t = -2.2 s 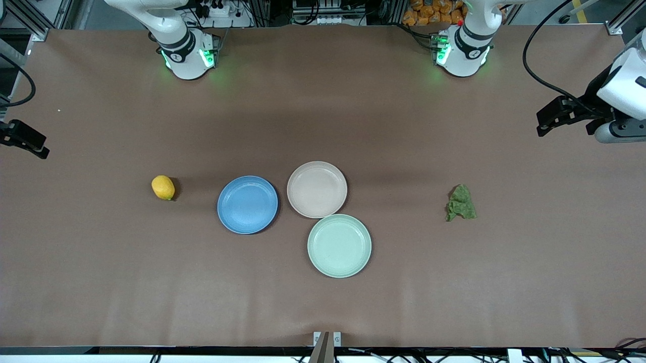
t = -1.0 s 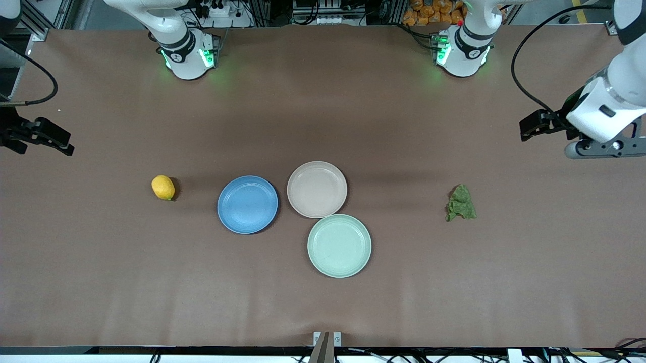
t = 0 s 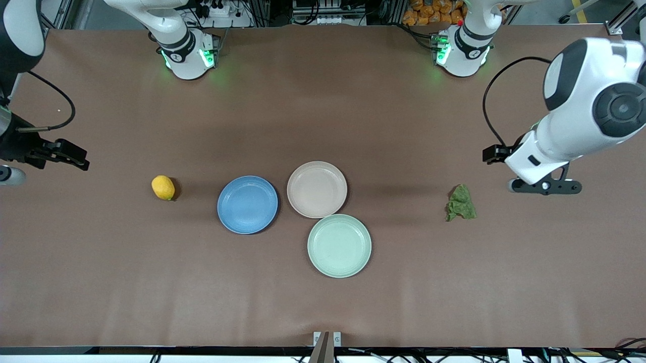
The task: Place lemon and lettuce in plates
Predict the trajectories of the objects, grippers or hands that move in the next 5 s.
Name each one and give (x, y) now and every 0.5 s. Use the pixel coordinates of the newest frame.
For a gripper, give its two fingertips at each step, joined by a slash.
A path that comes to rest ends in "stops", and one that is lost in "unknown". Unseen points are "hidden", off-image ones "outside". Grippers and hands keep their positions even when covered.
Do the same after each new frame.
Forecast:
green lettuce leaf: (460, 204) (460, 204) (460, 204) (460, 204) (459, 204) (459, 205) (455, 205) (434, 201) hidden hidden (323, 181)
robot's left gripper: (490, 161)/(527, 162) (477, 174)/(511, 175) (467, 189)/(497, 190) (454, 193)/(481, 193) (450, 199)/(475, 199) (456, 200)/(466, 200) (458, 202)/(459, 202) (432, 197)/(434, 197) (390, 178)/(391, 178) (352, 164)/(353, 164) (321, 168)/(322, 168)
robot's right gripper: (47, 165)/(86, 166) (55, 170)/(94, 170) (67, 175)/(104, 174) (76, 179)/(112, 178) (106, 187)/(138, 186) (134, 193)/(163, 190) (149, 188)/(176, 183) (154, 188)/(180, 180) (155, 188)/(180, 179) (149, 190)/(173, 180) (150, 192)/(174, 182)

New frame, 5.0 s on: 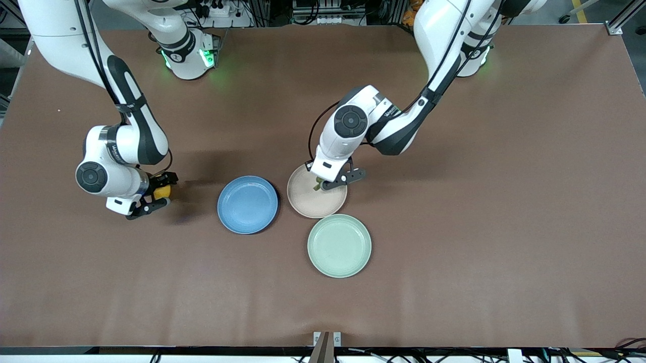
yellow lemon: (161, 189) (162, 189) (159, 188) (170, 192) (204, 194) (226, 195) (239, 199) (251, 203) stops
robot's left gripper: (321, 168)/(322, 168) (315, 173)/(327, 169) (319, 179)/(346, 169) (372, 182)/(405, 174) (446, 178)/(483, 173) (493, 163)/(534, 158) (511, 144)/(552, 139) (513, 136)/(555, 130) (516, 131)/(558, 126) (518, 126)/(561, 123) (527, 127)/(570, 124)
robot's right gripper: (150, 192)/(174, 182) (151, 192)/(171, 182) (152, 189)/(167, 181) (157, 193)/(174, 185) (197, 195)/(215, 189) (237, 202)/(254, 199) (237, 205)/(260, 202) (212, 213)/(240, 210) (100, 199)/(133, 199) (34, 156)/(74, 156) (35, 140)/(75, 140)

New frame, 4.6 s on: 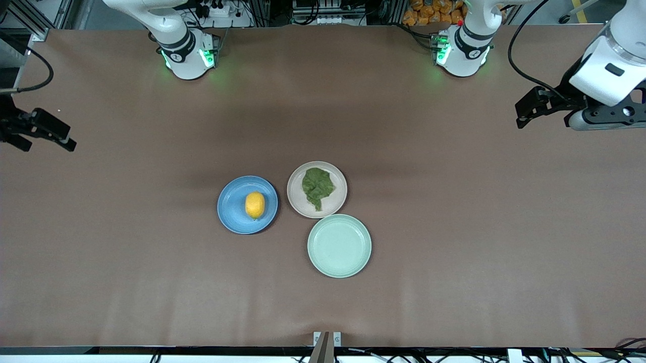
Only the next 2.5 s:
robot's left gripper: (519, 126)/(563, 124) (527, 126)/(571, 123) (542, 126)/(586, 123) stops
robot's right gripper: (33, 149)/(73, 148) (36, 139)/(76, 139) (34, 136)/(74, 137) (34, 134)/(74, 135) stops

